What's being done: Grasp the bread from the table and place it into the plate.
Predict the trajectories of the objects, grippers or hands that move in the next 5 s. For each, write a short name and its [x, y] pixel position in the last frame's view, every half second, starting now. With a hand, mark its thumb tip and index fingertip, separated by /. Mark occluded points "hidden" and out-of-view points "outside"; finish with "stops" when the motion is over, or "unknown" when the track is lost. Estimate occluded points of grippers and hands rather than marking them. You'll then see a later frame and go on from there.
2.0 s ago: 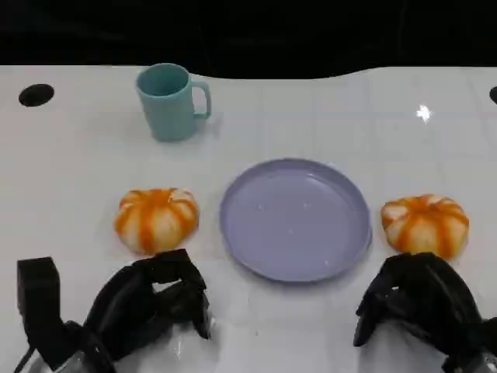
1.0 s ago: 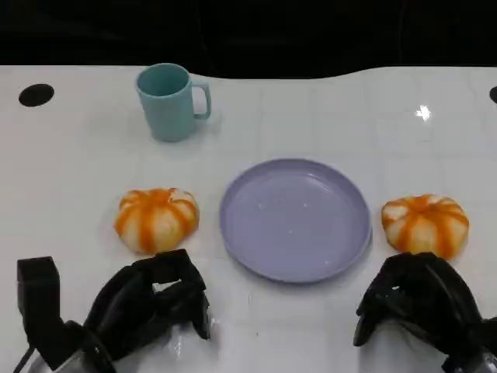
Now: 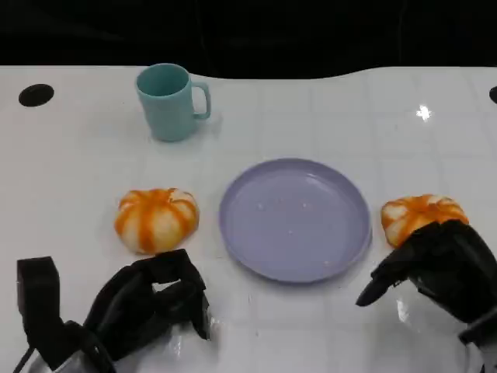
orange-striped bread roll: [425, 227] [425, 227] [425, 227] [425, 227] [423, 228] [421, 230] [418, 232] [419, 241] [420, 249] stops
right black robot hand: [359, 304]/[373, 276] [397, 284]/[354, 231] [398, 263]/[378, 151] [397, 270]/[376, 165] [399, 272]/[379, 173] [404, 271]/[386, 175] [408, 271]/[393, 178] [406, 252]/[398, 210] [420, 238]/[411, 240] [423, 234]/[415, 244] [417, 249]/[405, 230]

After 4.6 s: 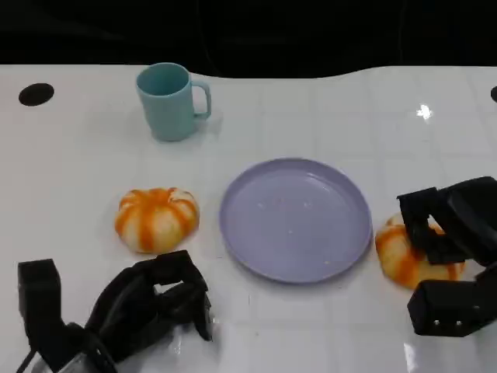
orange-striped bread roll: [420, 250] [419, 250] [419, 250] [418, 250] [418, 246] [419, 245] [416, 242] [407, 224] [376, 202] [327, 213] [307, 230]
right black robot hand: [423, 234]/[415, 243] [416, 252]/[402, 227] [409, 271]/[389, 211] [401, 289]/[376, 195] [398, 279]/[383, 204] [402, 259]/[394, 217] [412, 236]/[403, 218] [412, 217]/[399, 199] [390, 197]/[373, 180] [338, 205]/[323, 182] [332, 228]/[308, 166]

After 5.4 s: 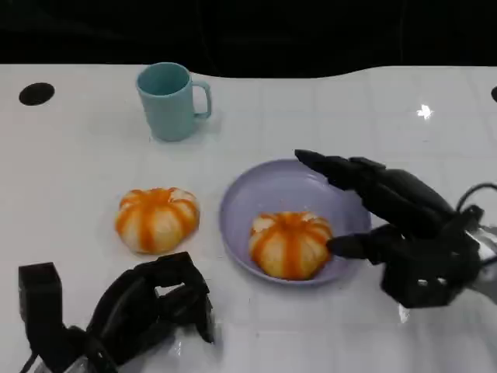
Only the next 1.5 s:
right black robot hand: [328, 246]/[296, 153] [370, 285]/[334, 237] [367, 342]/[367, 297] [368, 350]/[367, 305]

